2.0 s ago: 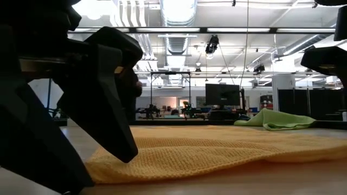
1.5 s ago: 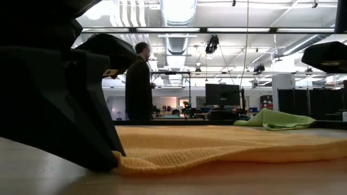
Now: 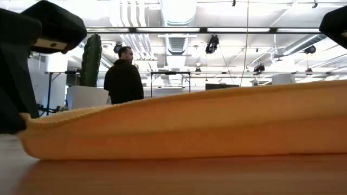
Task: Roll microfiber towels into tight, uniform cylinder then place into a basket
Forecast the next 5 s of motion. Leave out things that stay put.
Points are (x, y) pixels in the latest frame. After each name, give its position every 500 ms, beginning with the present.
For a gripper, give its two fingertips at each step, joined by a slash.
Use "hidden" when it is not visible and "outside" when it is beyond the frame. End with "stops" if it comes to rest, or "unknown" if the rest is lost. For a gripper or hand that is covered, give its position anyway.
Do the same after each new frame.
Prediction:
orange microfiber towel: (203, 125) (190, 123) (194, 109) (198, 102) (198, 123) (206, 129) (206, 129) (207, 128) (207, 127) (205, 127) (203, 128)
robot's left gripper: (18, 124)/(13, 125) outside outside (86, 53)/(84, 53) (108, 102)/(107, 103) (109, 111)/(108, 112) (123, 102)/(122, 104) (152, 106)/(147, 108) (147, 124)/(140, 122) stops
robot's right gripper: outside outside outside (326, 82)/(326, 82) (258, 94)/(258, 94) (260, 113)/(260, 113) (250, 110)/(250, 110) (244, 102)/(244, 102) (241, 101)/(241, 101) (240, 104)/(240, 104) (244, 109)/(244, 109)

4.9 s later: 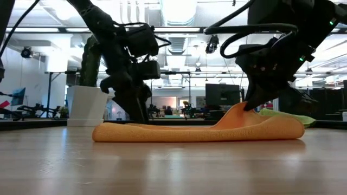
orange microfiber towel: (203, 128) (203, 128) (203, 128) (199, 127) (194, 127) (191, 129) (196, 128) (200, 129) stops
robot's left gripper: (146, 122)/(142, 122) (144, 130)/(139, 130) (143, 130)/(140, 129) (146, 119)/(145, 119) (130, 121)/(129, 121) (134, 121)/(134, 121) (136, 121)/(136, 121) (141, 123)/(141, 123) (138, 122)/(137, 124) (134, 108)/(132, 110) (139, 104)/(134, 106)
robot's right gripper: (244, 109)/(244, 109) (243, 109)/(243, 109) (243, 109)/(243, 109) (243, 110)/(243, 110) (240, 111)/(240, 111) (236, 120)/(236, 120) (244, 120)/(244, 120) (242, 120)/(242, 120) (246, 124)/(243, 118) (257, 120)/(254, 113) (254, 97)/(252, 92)

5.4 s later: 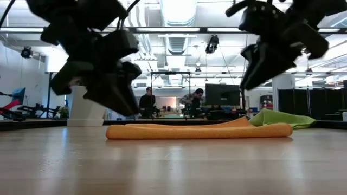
orange microfiber towel: (201, 131) (196, 131) (181, 132) (171, 133) (168, 134) (165, 134) stops
robot's left gripper: (136, 114)/(131, 117) (132, 135)/(127, 139) (138, 126)/(133, 128) (152, 136)/(144, 140) (121, 80)/(115, 82) (103, 119)/(93, 125) (101, 115)/(91, 121) (99, 114)/(89, 119) (109, 106)/(104, 110) (116, 117)/(113, 118) (113, 123)/(109, 124)
robot's right gripper: (246, 91)/(241, 90) (248, 132)/(247, 129) (226, 129)/(225, 127) (216, 119)/(214, 114) (233, 98)/(225, 93) (208, 105)/(193, 92) (189, 141)/(170, 120) (178, 155)/(161, 137) (181, 134)/(170, 122) (205, 118)/(193, 106) (194, 120)/(181, 107)

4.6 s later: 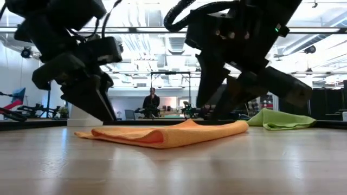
orange microfiber towel: (165, 134) (165, 134) (165, 134) (165, 134) (165, 134) (172, 136) (197, 137) (231, 138) (237, 139) (237, 138) (231, 137)
robot's left gripper: (114, 120)/(111, 121) (112, 122)/(108, 123) (103, 122)/(96, 123) (102, 116)/(92, 116) (103, 113)/(94, 113) (115, 90)/(101, 92) (157, 92)/(134, 104) (173, 87)/(165, 101) (206, 80)/(208, 84) (199, 130)/(199, 133) (176, 137)/(176, 137)
robot's right gripper: (212, 117)/(200, 105) (191, 122)/(178, 109) (186, 128)/(171, 115) (179, 143)/(166, 128) (171, 151)/(162, 138) (203, 145)/(203, 145) (312, 154)/(312, 154) outside/(335, 133) (276, 108)/(268, 98) (264, 140)/(260, 135) (224, 130)/(223, 127)

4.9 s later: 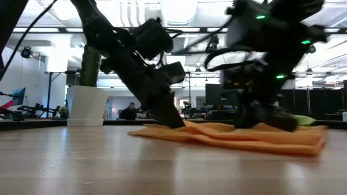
orange microfiber towel: (237, 137) (206, 138) stops
robot's left gripper: (180, 137)/(181, 137) (147, 105)/(146, 105) (104, 91)/(98, 92) (101, 120)/(78, 125) (99, 132)/(78, 139) (96, 131)/(85, 134) (90, 131)/(82, 133) (93, 134)/(82, 138) (102, 131)/(82, 140) (114, 118)/(99, 127) (106, 120)/(86, 128)
robot's right gripper: (235, 133)/(234, 130) (228, 108)/(226, 104) (303, 92)/(290, 88) (315, 118)/(290, 109) (305, 114)/(284, 105) (306, 115)/(285, 106) (310, 123)/(289, 113) stops

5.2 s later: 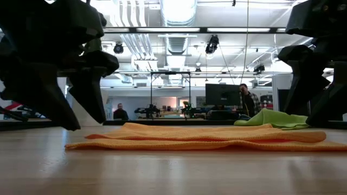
orange microfiber towel: (206, 138) (206, 138) (206, 138) (206, 138) (206, 138) (206, 138) (208, 138) (209, 138) (210, 137) (214, 135) (222, 130)
robot's left gripper: (100, 120)/(77, 127) (107, 130)/(88, 142) (108, 124)/(91, 135) (112, 121)/(100, 130) (105, 129)/(97, 134) (98, 133)/(89, 138) (105, 138)/(97, 144) (104, 136)/(97, 141) (104, 135)/(97, 141) (107, 134)/(100, 139) (114, 125)/(107, 130)
robot's right gripper: (308, 123)/(287, 112) (307, 122)/(287, 112) (307, 123)/(287, 113) (307, 123)/(286, 112) (307, 123)/(286, 112) (309, 123)/(287, 113) (328, 133)/(299, 120) (323, 140)/(303, 130) (316, 136)/(310, 133) (292, 111)/(290, 110) (267, 86)/(266, 85)

